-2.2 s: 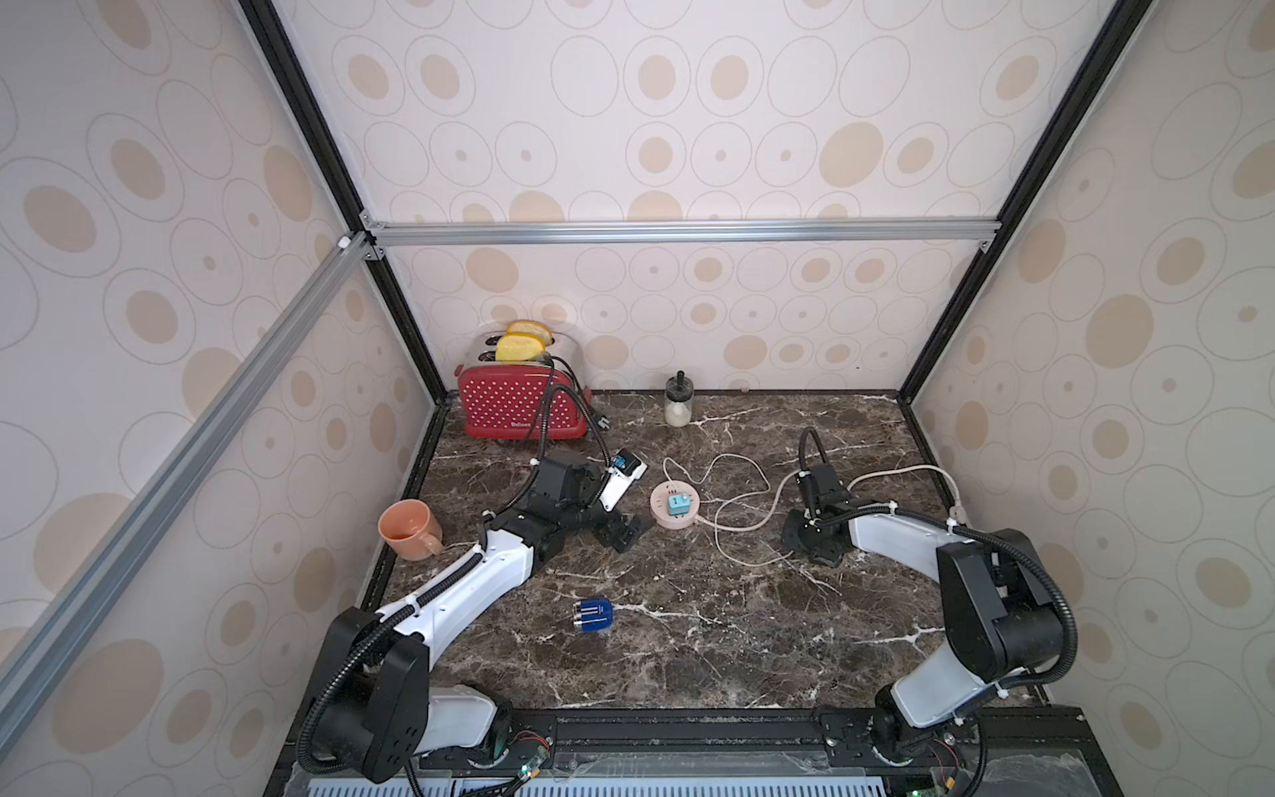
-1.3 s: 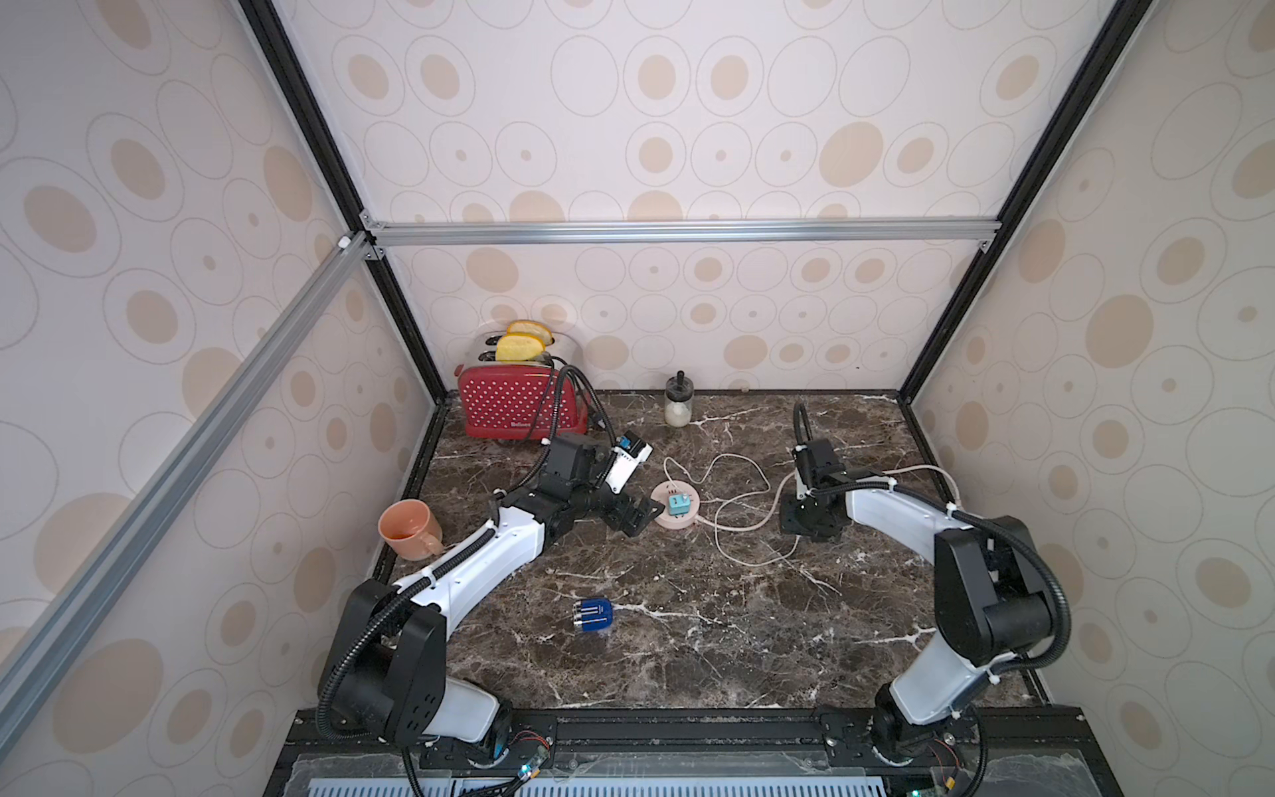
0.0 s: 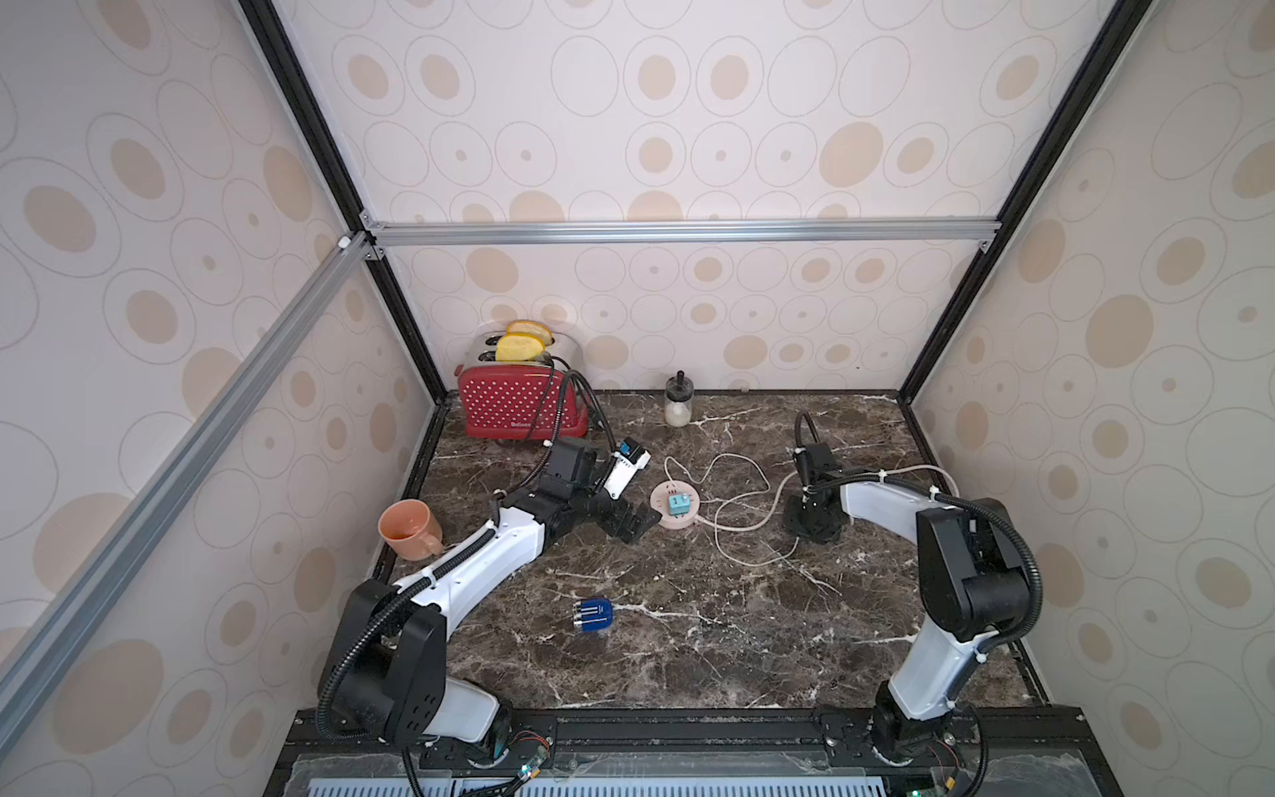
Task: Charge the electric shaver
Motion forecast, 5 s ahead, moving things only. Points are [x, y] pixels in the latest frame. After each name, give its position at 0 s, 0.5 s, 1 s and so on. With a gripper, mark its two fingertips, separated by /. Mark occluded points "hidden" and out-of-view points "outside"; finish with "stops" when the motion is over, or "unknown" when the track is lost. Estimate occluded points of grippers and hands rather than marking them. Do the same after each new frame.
left gripper: [635, 544]/[659, 514] [635, 544]/[659, 514] [637, 544]/[661, 516] [647, 534]/[675, 508] [640, 544]/[667, 522] [626, 552]/[653, 530] [619, 553]/[647, 530] [613, 552]/[642, 527] [611, 557]/[640, 532] [628, 577]/[653, 552] [659, 577]/[686, 551]
right gripper: [805, 544]/[787, 532] [801, 544]/[793, 538] [797, 544]/[791, 538] [799, 526]/[793, 522] [769, 564]/[763, 558] [770, 563]/[764, 559] [770, 570]/[764, 566] [769, 573]/[763, 569] [756, 557]/[751, 552] [730, 526]/[727, 520] [721, 501]/[721, 495]

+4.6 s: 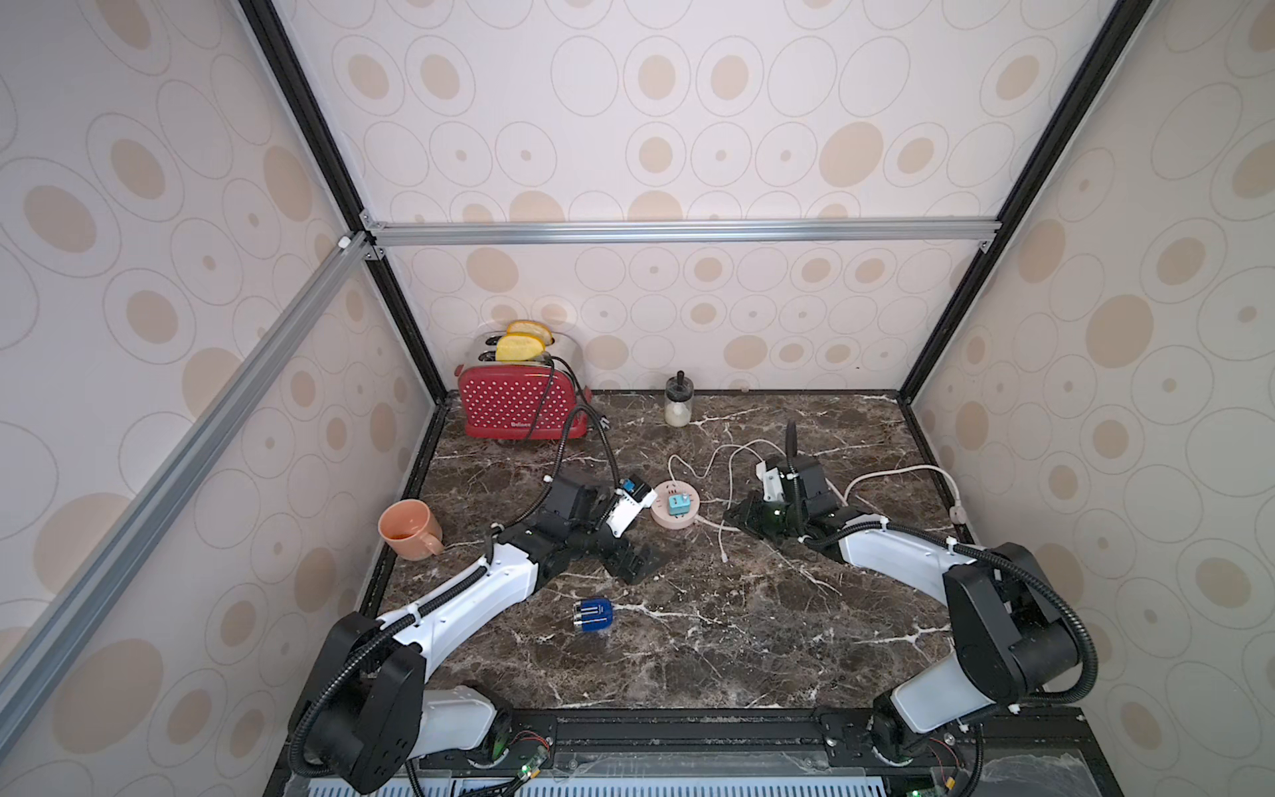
left gripper: [635, 584]/[659, 558] [665, 575]/[693, 550] [673, 565]/[702, 538] [672, 557]/[705, 527] [666, 558]/[700, 529] [659, 561]/[695, 533] [653, 564]/[695, 536] stops
right gripper: [725, 520]/[723, 514] [720, 497]/[720, 491] [717, 491]/[717, 485] [714, 489]/[714, 483] [713, 493]/[712, 487] [710, 507]/[708, 501] [703, 530]/[701, 525] stops

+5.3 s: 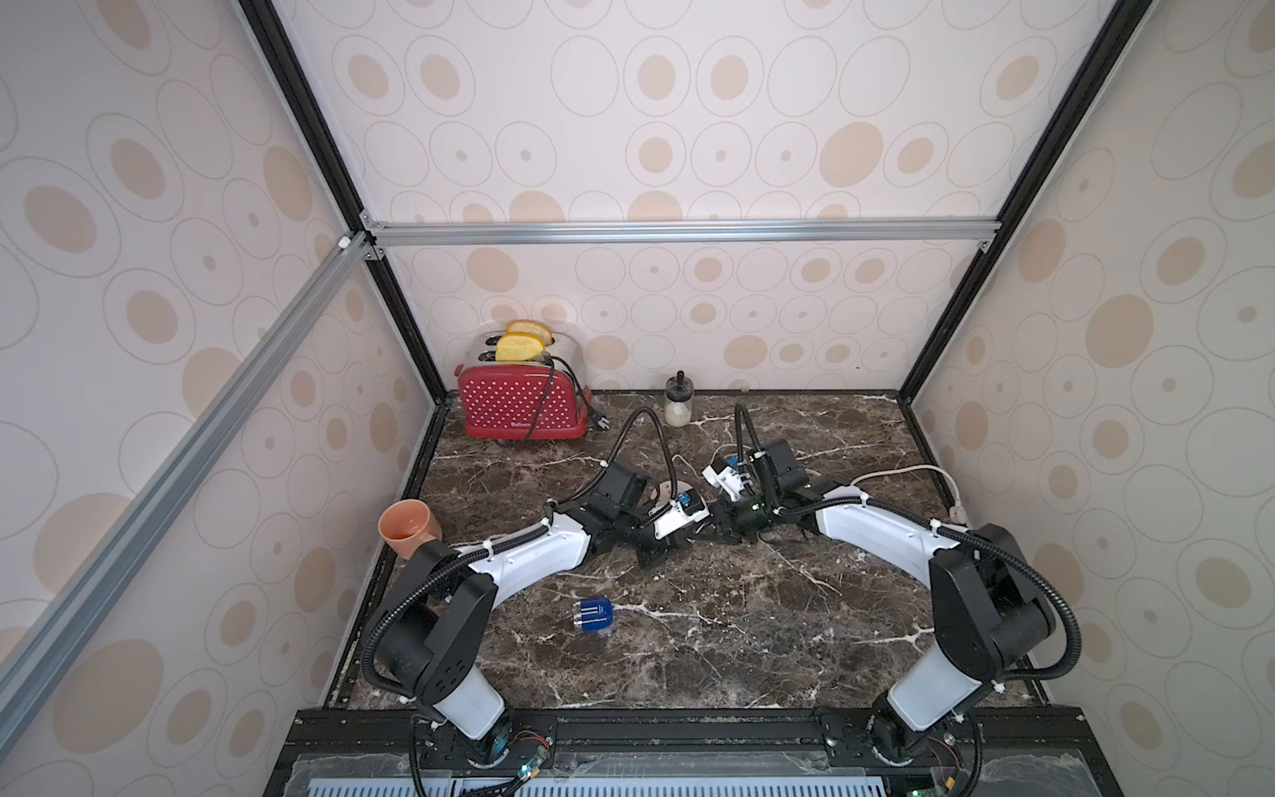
blue electric shaver: [594, 614] [594, 614] [594, 614] [594, 614] [594, 614] [594, 614] [594, 614] [604, 602] [630, 572] [651, 566] [656, 564]
left gripper: [649, 566]/[691, 542] [643, 564]/[683, 544] [596, 596]/[630, 579] [565, 642]/[602, 632] [562, 646]/[600, 636] [564, 645]/[602, 636] [571, 641]/[599, 630] [588, 626]/[605, 609] [608, 598]/[628, 578] [628, 590]/[649, 570] [632, 587]/[654, 567]

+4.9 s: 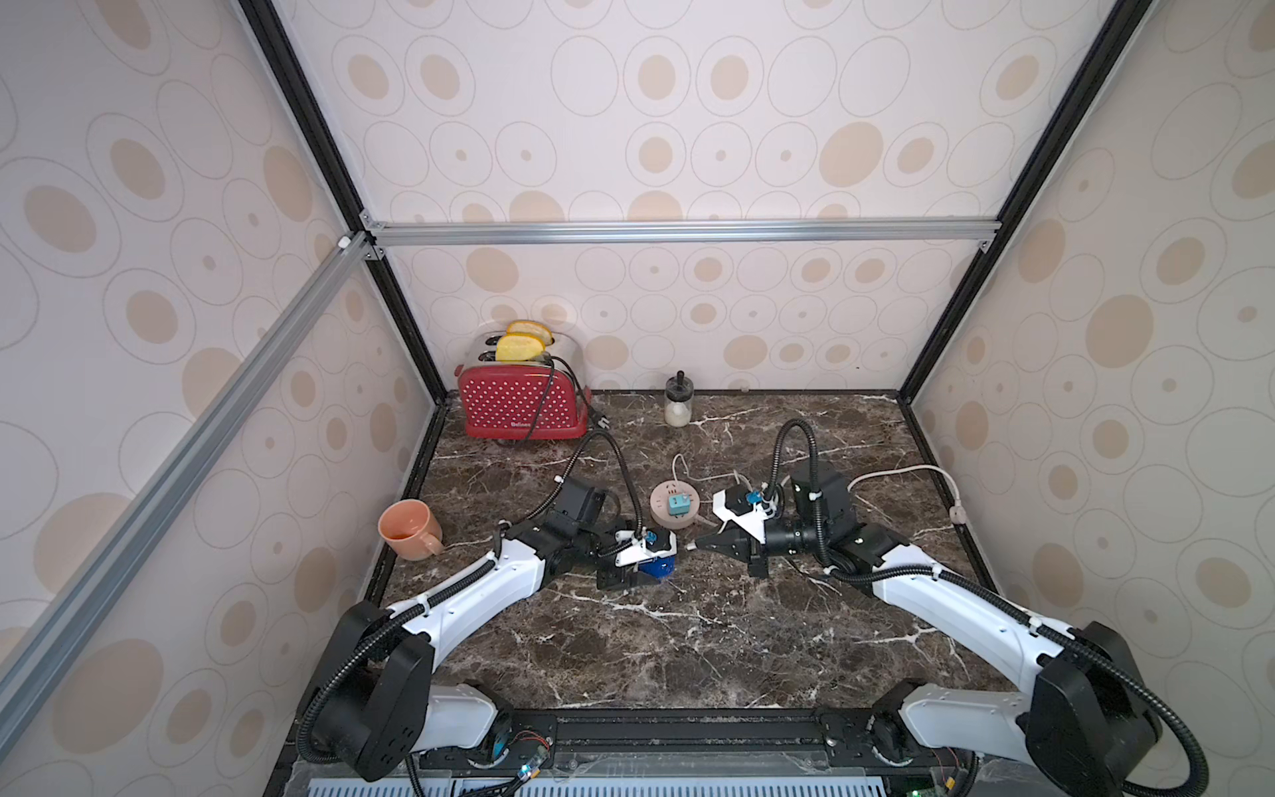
right gripper: [695, 546]/[695, 540] [691, 546]/[691, 540] [691, 554]/[691, 548] [695, 562]/[695, 556] [693, 560]/[693, 554] [689, 560]/[689, 554] [687, 559]/[687, 553] [684, 554]/[684, 548] [683, 552]/[683, 546] [685, 556]/[684, 546] [697, 590]/[695, 553]

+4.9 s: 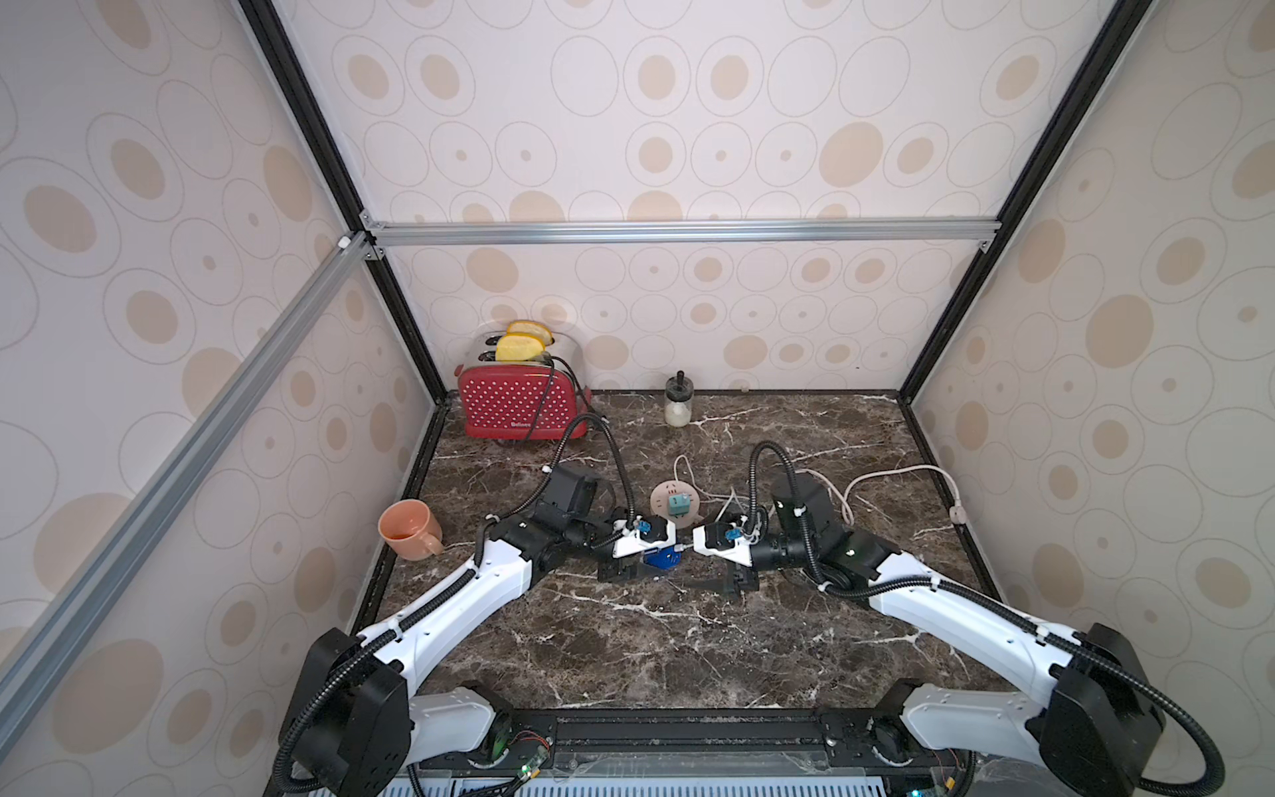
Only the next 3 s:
blue electric shaver: [659, 554] [646, 546] [634, 569] stops
left gripper: [637, 574]/[657, 554] [628, 566]/[646, 547] [613, 597]/[640, 586] [586, 548]/[608, 529] [556, 539]/[570, 519] [536, 539]/[547, 519] [528, 536]/[538, 516]
right gripper: [693, 582]/[689, 546] [723, 643]/[729, 597] [752, 600]/[750, 581] [816, 568]/[804, 544] [832, 556]/[821, 529] [833, 546]/[824, 521] [835, 540]/[827, 514]

